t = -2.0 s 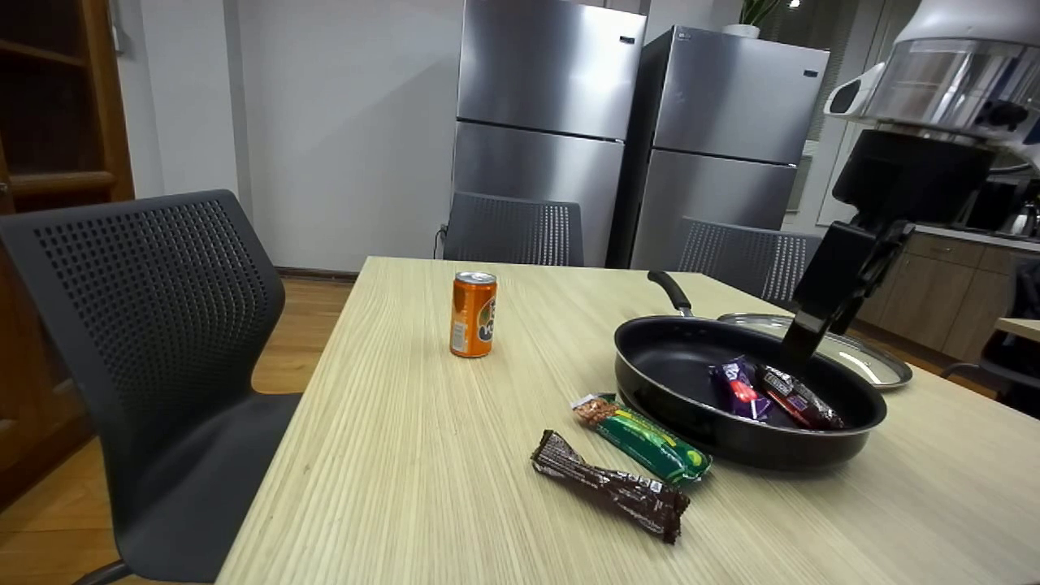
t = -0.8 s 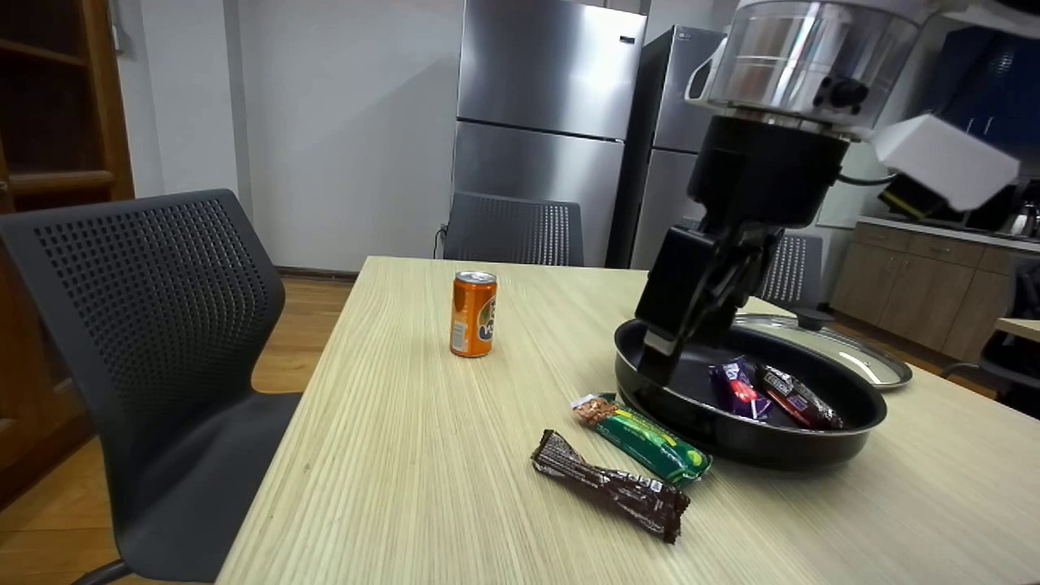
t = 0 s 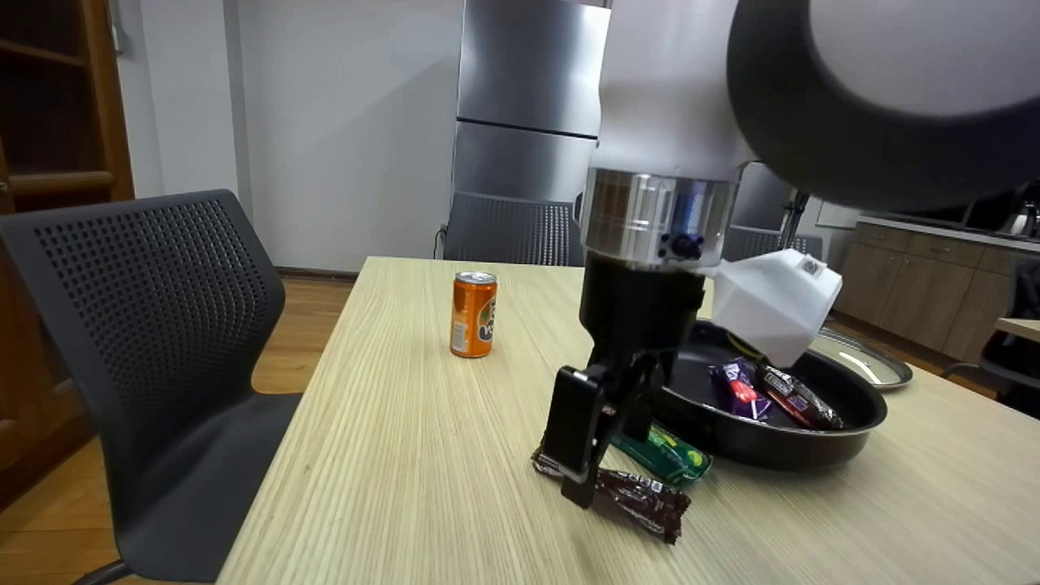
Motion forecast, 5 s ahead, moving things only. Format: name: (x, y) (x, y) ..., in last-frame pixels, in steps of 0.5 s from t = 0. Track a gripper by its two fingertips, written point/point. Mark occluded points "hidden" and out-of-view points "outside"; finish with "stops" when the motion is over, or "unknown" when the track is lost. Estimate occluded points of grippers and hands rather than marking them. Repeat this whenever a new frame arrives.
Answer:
brown wrapped snack bar: (609, 486) (609, 486) (609, 486) (609, 486) (609, 485) (615, 449) (662, 365) (715, 306) (734, 304) (730, 332) (726, 354)
gripper: (629, 435)/(582, 495) (616, 474)/(570, 548) (621, 465)/(575, 535) (616, 451)/(572, 514) (606, 475)/(588, 501) (598, 457)/(593, 465) (646, 362)/(640, 366) (716, 299)/(708, 299) (734, 305)/(725, 304) (723, 337)/(715, 336) (719, 359)/(710, 358)

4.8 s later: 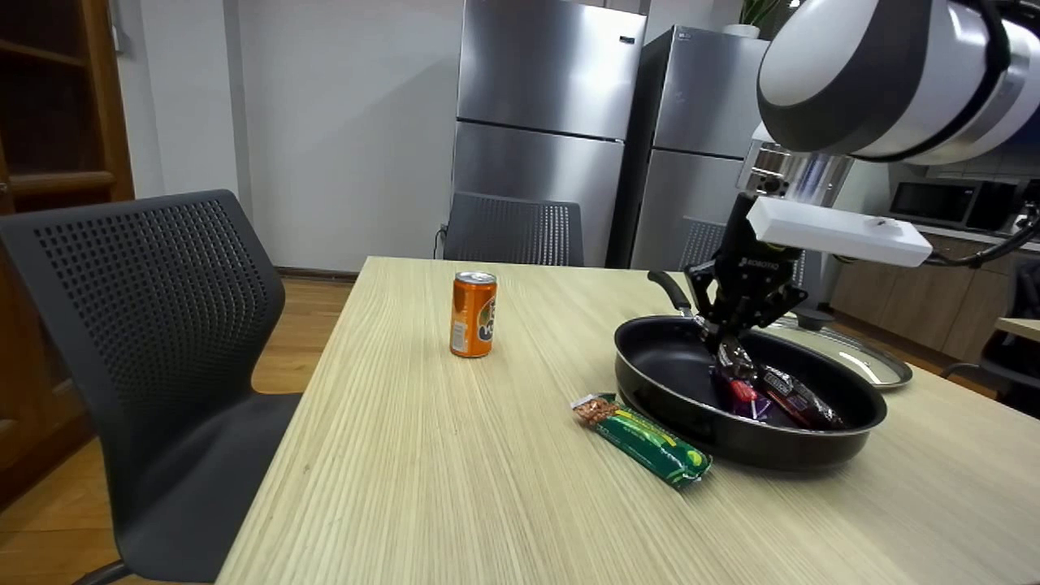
brown wrapped snack bar: (726, 349) (726, 360) (708, 370) (691, 377) stops
gripper: (720, 351)/(712, 350) (720, 361)/(704, 359) (730, 347)/(676, 340) (719, 353)/(651, 357) (698, 348)/(635, 371) (660, 356)/(598, 392) (656, 375)/(594, 419) (666, 396)/(607, 444) (670, 396)/(612, 440) (662, 408)/(604, 451) (654, 407)/(595, 448)

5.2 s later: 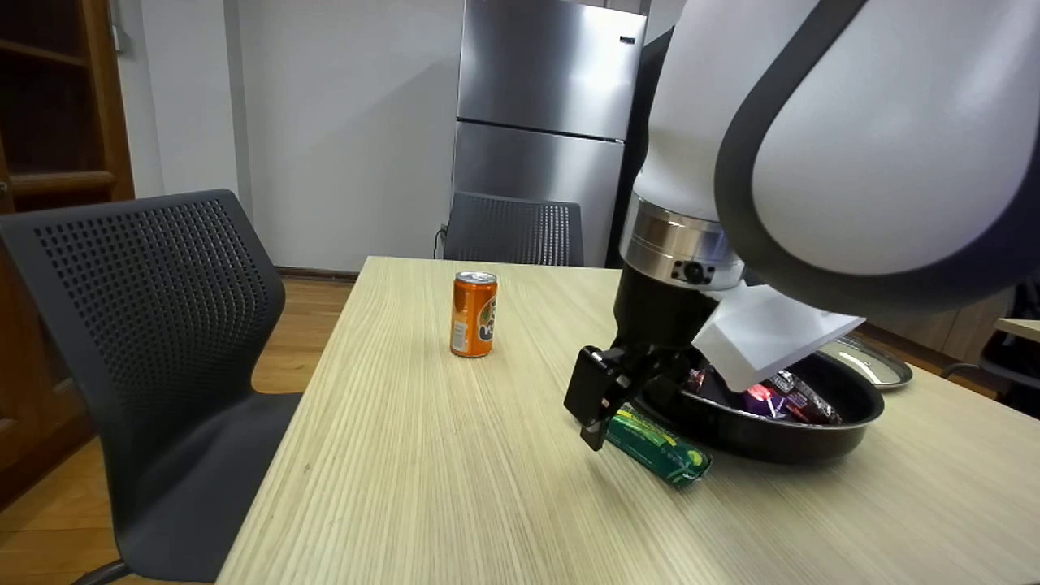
gripper: (654, 405)/(594, 444) (649, 412)/(592, 455) (649, 425)/(594, 473) (652, 421)/(598, 470) (648, 426)/(593, 475) (640, 428)/(583, 469) (635, 423)/(579, 464) (638, 418)/(584, 460) (655, 408)/(614, 458) (641, 415)/(605, 471) (640, 417)/(605, 473)

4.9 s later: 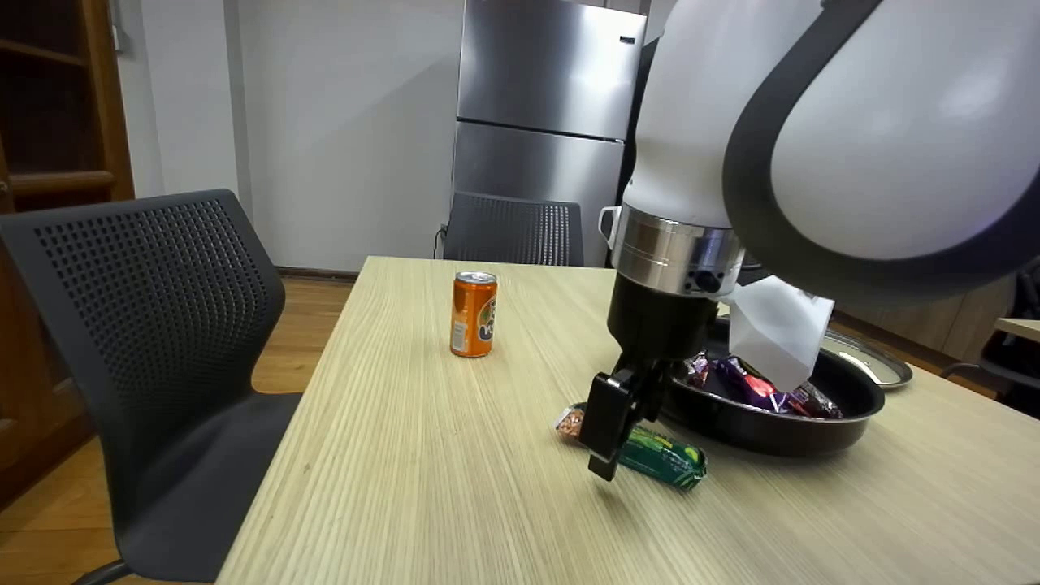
green granola bar: (632, 445) (632, 445) (632, 445) (632, 445) (628, 448) (626, 440) (637, 378) (697, 333) (721, 331) (734, 339) (748, 346)
gripper: (640, 417)/(604, 473) (642, 419)/(607, 475) (643, 421)/(608, 476) (641, 424)/(608, 477) (629, 445)/(615, 468) (628, 439)/(615, 460) (635, 376)/(619, 391) (699, 331)/(677, 336) (760, 323)/(735, 321) (769, 328)/(742, 322) (753, 349)/(727, 342)

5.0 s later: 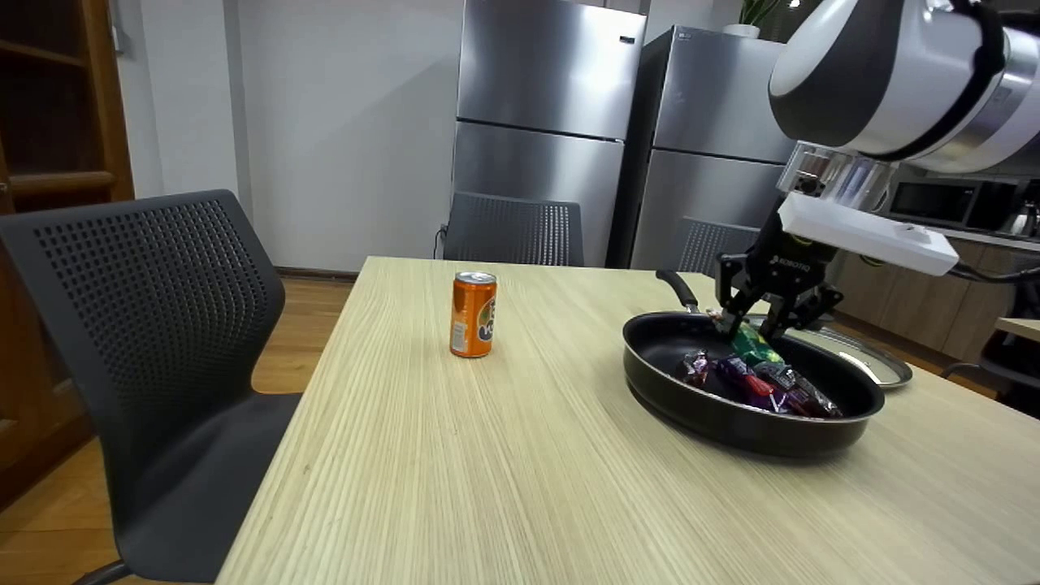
green granola bar: (748, 346) (727, 371) (720, 379) stops
gripper: (753, 349)/(727, 342) (756, 357)/(712, 345) (767, 338)/(698, 323) (815, 294)/(747, 286) (858, 266)/(789, 259) (860, 267)/(790, 259) (880, 246)/(809, 233) (877, 258)/(808, 242) (863, 285)/(798, 269) (852, 308)/(790, 293) (851, 320)/(789, 305)

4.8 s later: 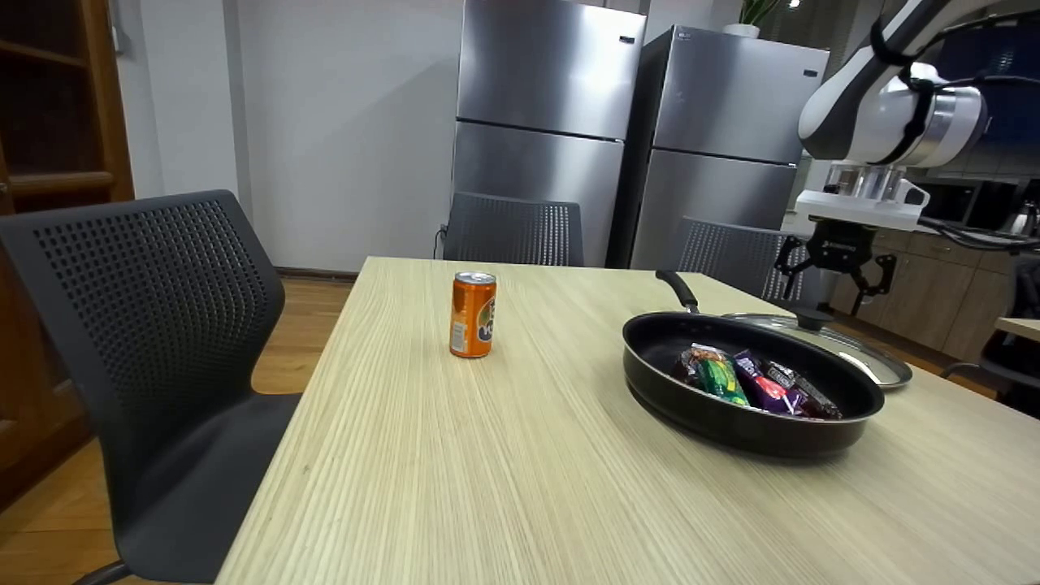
glass lid with black knob: (812, 348) (812, 348) (812, 348) (817, 349) (816, 345) (829, 322) (835, 302) (826, 301) (811, 321) (780, 341) (733, 340)
gripper: (851, 316)/(789, 301) (851, 327)/(789, 311) (848, 329)/(791, 314) (836, 329)/(795, 318) (835, 323)/(794, 312) (850, 299)/(807, 289) (857, 276)/(813, 268) (847, 270)/(803, 262) (837, 289)/(791, 284) (797, 299)/(752, 297) (752, 298)/(707, 295)

